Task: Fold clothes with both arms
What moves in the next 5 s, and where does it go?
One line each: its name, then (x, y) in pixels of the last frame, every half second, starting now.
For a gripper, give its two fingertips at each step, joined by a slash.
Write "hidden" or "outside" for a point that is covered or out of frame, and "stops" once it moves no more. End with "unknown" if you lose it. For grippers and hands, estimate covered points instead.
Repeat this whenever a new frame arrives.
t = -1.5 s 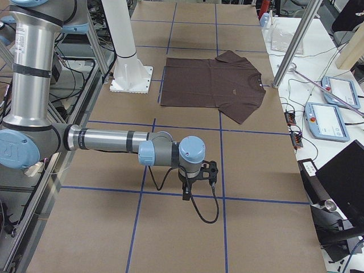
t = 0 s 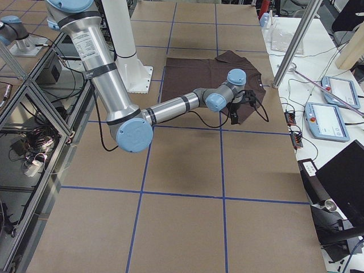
robot's left gripper: outside outside outside outside outside outside outside outside outside outside (228, 5)/(226, 10)
robot's right gripper: (230, 111)/(233, 124) (237, 110)/(240, 122) (239, 112)/(241, 124) (237, 115)/(239, 126) (238, 117)/(239, 125) (240, 118)/(240, 118) (243, 107)/(243, 107) (242, 89)/(242, 89) (240, 87)/(240, 87) (239, 84)/(240, 87) (233, 73)/(235, 82)

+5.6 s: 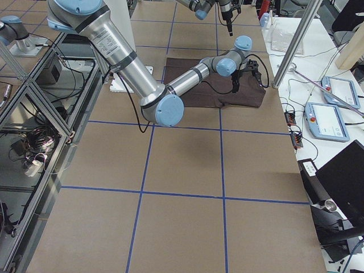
robot's left gripper: (230, 31)/(230, 36) (229, 45)/(230, 51) (229, 47)/(230, 53) (229, 49)/(230, 54) (229, 50)/(230, 54) (230, 52)/(230, 53) (235, 54)/(235, 54) (235, 62)/(235, 63) (231, 69)/(231, 69) (230, 67)/(232, 70) (219, 54)/(220, 60)
robot's right gripper: (233, 80)/(234, 92) (232, 84)/(233, 96) (233, 84)/(234, 96) (233, 84)/(234, 96) (232, 84)/(233, 96) (232, 85)/(233, 97) (232, 86)/(233, 98) (232, 87)/(233, 99) (231, 88)/(232, 100) (230, 89)/(231, 101) (210, 92)/(208, 103)

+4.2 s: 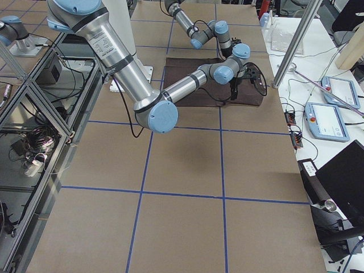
robot's left gripper: (231, 69)/(231, 70) (228, 64)/(231, 69) (215, 49)/(215, 54) (210, 42)/(210, 47) (210, 41)/(210, 46) (210, 41)/(210, 46) (210, 41)/(210, 46) (210, 41)/(210, 46) (209, 41)/(210, 46) (202, 45)/(204, 49) (200, 46)/(202, 50)
robot's right gripper: (231, 88)/(232, 100) (226, 91)/(227, 103) (198, 92)/(196, 103) (172, 95)/(169, 106) (166, 99)/(163, 109) (164, 100)/(162, 110) (163, 103)/(162, 108) (163, 103)/(163, 103) (165, 99)/(165, 99) (167, 97)/(166, 97) (167, 97)/(166, 102)

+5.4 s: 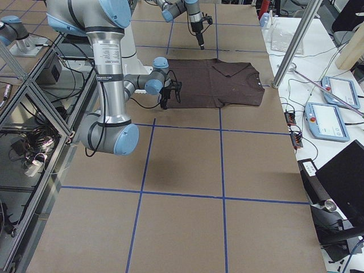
robot's left gripper: (200, 46)/(202, 50) (200, 46)/(202, 50) (200, 46)/(202, 50) (200, 46)/(202, 50) (185, 53)/(189, 57) (167, 56)/(171, 61) (162, 56)/(167, 62) (161, 57)/(165, 63) (162, 60)/(164, 62) stops
robot's right gripper: (169, 100)/(165, 109) (169, 102)/(165, 111) (166, 106)/(165, 107) (166, 105)/(166, 105) (169, 98)/(169, 98) (171, 93)/(171, 94) stops

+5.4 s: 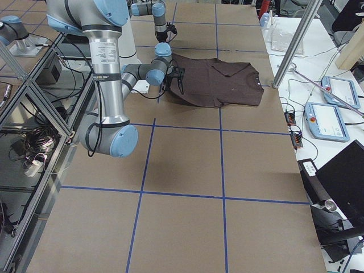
dark brown T-shirt: (213, 82) (205, 81) (207, 81) (210, 82) (213, 83) (216, 82) (219, 81) stops
robot's left gripper: (165, 55)/(165, 55) (157, 48)/(158, 48) (156, 45)/(156, 45) (171, 42)/(171, 42) (193, 41)/(194, 41) (212, 45)/(212, 45) (221, 45)/(221, 45) (227, 50)/(227, 50) (228, 50)/(228, 50) (227, 48)/(230, 52) (224, 45)/(229, 50)
robot's right gripper: (169, 91)/(169, 91) (157, 88)/(157, 88) (154, 84)/(154, 84) (170, 84)/(170, 84) (197, 87)/(197, 87) (224, 89)/(224, 89) (238, 91)/(238, 92) (239, 97)/(239, 98) (238, 93)/(238, 94) (238, 92)/(237, 95) (225, 90)/(222, 101)

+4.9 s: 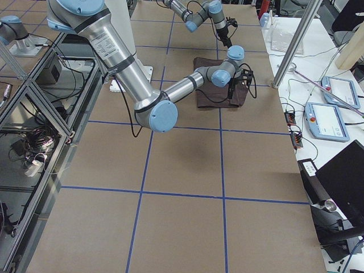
dark brown T-shirt: (220, 83) (220, 83) (220, 83) (220, 83) (220, 83) (215, 85) (197, 93) (182, 99) (175, 101) stops
robot's left gripper: (225, 46)/(230, 51) (223, 43)/(227, 47) (223, 42)/(227, 47) (222, 41)/(226, 46) (221, 41)/(226, 46) (221, 41)/(226, 45) (221, 40)/(225, 45) (218, 43)/(222, 47) (209, 48)/(213, 53) (187, 61)/(192, 66) (179, 68)/(183, 73)
robot's right gripper: (232, 88)/(229, 99) (207, 95)/(204, 106) (204, 99)/(200, 109) (205, 102)/(202, 111) (203, 104)/(202, 108) (200, 104)/(200, 104) (178, 105)/(178, 105) (144, 102)/(144, 102) (150, 85)/(148, 92) (171, 74)/(169, 87) (178, 72)/(175, 85)

